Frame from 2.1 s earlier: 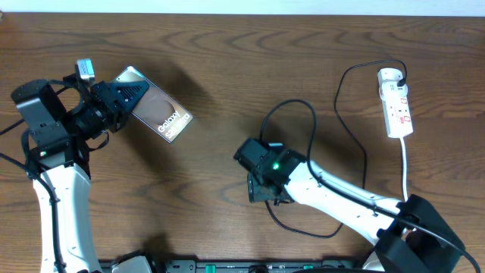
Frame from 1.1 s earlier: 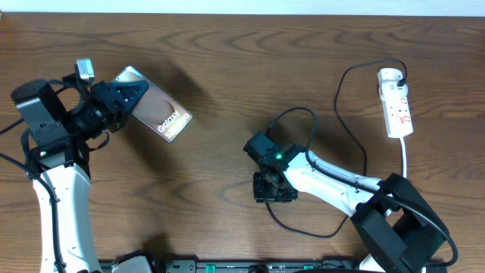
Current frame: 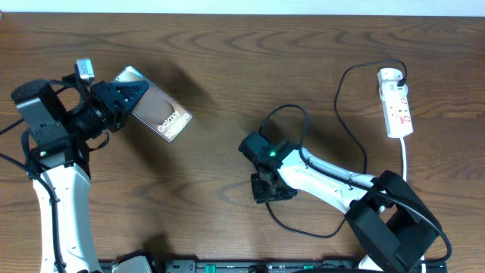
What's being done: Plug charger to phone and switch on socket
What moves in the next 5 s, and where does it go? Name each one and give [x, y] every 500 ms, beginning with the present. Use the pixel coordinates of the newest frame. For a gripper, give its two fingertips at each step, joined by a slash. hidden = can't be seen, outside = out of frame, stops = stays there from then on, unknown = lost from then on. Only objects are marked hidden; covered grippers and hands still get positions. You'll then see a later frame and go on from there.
black charger cable: [346, 155] [347, 155] [347, 155] [347, 155] [347, 155] [348, 156] [349, 158] [347, 159] [345, 152] [324, 138] [322, 140]
robot's right gripper: [261, 198]/[275, 197] [263, 195]/[274, 194] [265, 196]/[272, 194] [266, 193]/[272, 192] [267, 191]/[270, 190] [271, 195]/[271, 195] [272, 206]/[272, 206] [268, 210]/[268, 210] [270, 192]/[270, 192] [234, 145]/[234, 145] [234, 167]/[234, 167]

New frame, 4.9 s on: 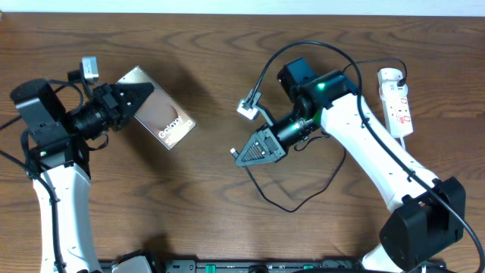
Galaxy smartphone: [156, 107] [166, 113] stops
black charger cable: [324, 140] [314, 139] [313, 137] [312, 136] [310, 135] [309, 134] stops
robot's left gripper: [151, 87]/[152, 87] [167, 91]/[167, 91] [172, 93]/[172, 93] [171, 91]/[171, 91] stops
robot's right gripper: [238, 163]/[238, 163] [218, 169]/[218, 169] [213, 162]/[213, 162] [211, 163]/[211, 163] [207, 161]/[207, 161] [204, 162]/[204, 162] [203, 160]/[203, 160] [200, 163]/[200, 163] stops

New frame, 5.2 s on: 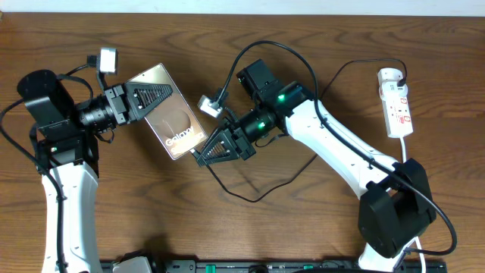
Galaxy smartphone: [167, 111] [167, 110] [167, 103] [168, 100] [169, 98] [167, 89] [140, 81] [136, 77] stops
black charger cable: [305, 134] [305, 133] [304, 132] [305, 130] [307, 129] [308, 128] [308, 127] [302, 119] [309, 126] [334, 137] [338, 140]
robot's left gripper: [170, 89]/[170, 89] [170, 88]/[170, 88] [176, 81]/[176, 81] [176, 79]/[176, 79] [176, 78]/[176, 78] [172, 65]/[173, 65] [141, 58]/[142, 58] [136, 54]/[136, 53] stops
robot's right gripper: [199, 161]/[199, 161] [199, 160]/[199, 160] [196, 154]/[196, 154] [200, 146]/[200, 146] [200, 146]/[200, 146] [201, 145]/[201, 145] [199, 138]/[199, 138] [188, 121]/[188, 121] [206, 129]/[206, 129] [274, 143]/[274, 143] [276, 159]/[276, 159]

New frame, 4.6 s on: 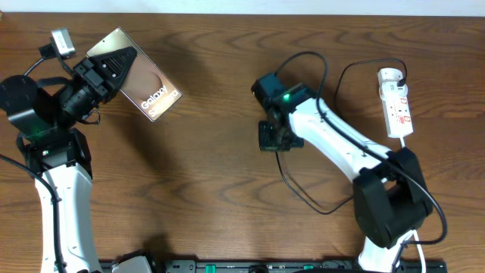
Galaxy smartphone: [134, 74] [135, 75] [136, 76] [136, 77] [138, 80] [144, 83] [148, 83] stops
black charger cable: [339, 139] [338, 140] [336, 141] [335, 142] [318, 137] [308, 130] [304, 125] [300, 124] stops
robot's left gripper: [134, 51]/[134, 51] [135, 53]/[135, 52] [136, 53]/[136, 53] [136, 54]/[136, 53] [138, 55]/[138, 55] [144, 61]/[145, 61] [154, 61]/[154, 61] [151, 57]/[152, 57] stops
robot's right gripper: [275, 148]/[275, 148] [276, 160]/[276, 160] [280, 169]/[280, 169] [255, 160]/[255, 160] [207, 159]/[207, 159] [201, 150]/[201, 150] [195, 139]/[195, 139] [187, 142]/[187, 142] [186, 140]/[186, 140] [187, 130]/[187, 130] [187, 129]/[187, 129]

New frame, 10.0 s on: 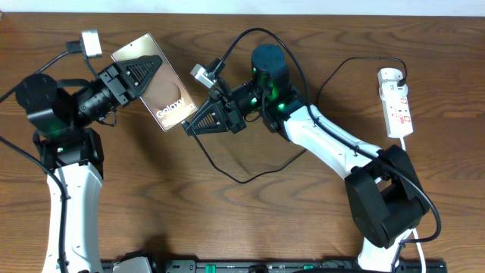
Galaxy smartphone: [155, 82] [154, 80] [152, 79] [154, 80] [157, 87] [156, 110] [157, 148] [162, 171] [163, 176] [166, 176] [171, 176]
black charger cable: [299, 122] [299, 122] [299, 121] [299, 122] [300, 125] [299, 133] [300, 147] [304, 158] [305, 160] [307, 160] [310, 159]
robot's left gripper: [160, 61]/[160, 61] [159, 60]/[159, 60] [157, 58]/[158, 58] [156, 57]/[157, 57] [164, 64]/[164, 63] [152, 91]/[153, 91] [150, 134]/[150, 133] [160, 165]/[161, 164] [160, 165]/[161, 164] [160, 165]/[161, 164] [159, 170]/[164, 164]
robot's right gripper: [188, 130]/[188, 130] [187, 128]/[187, 128] [186, 125]/[186, 125] [187, 124]/[186, 121] [188, 114]/[185, 102] [215, 88]/[222, 90] [238, 119]/[265, 124] [242, 123]/[271, 125] stops

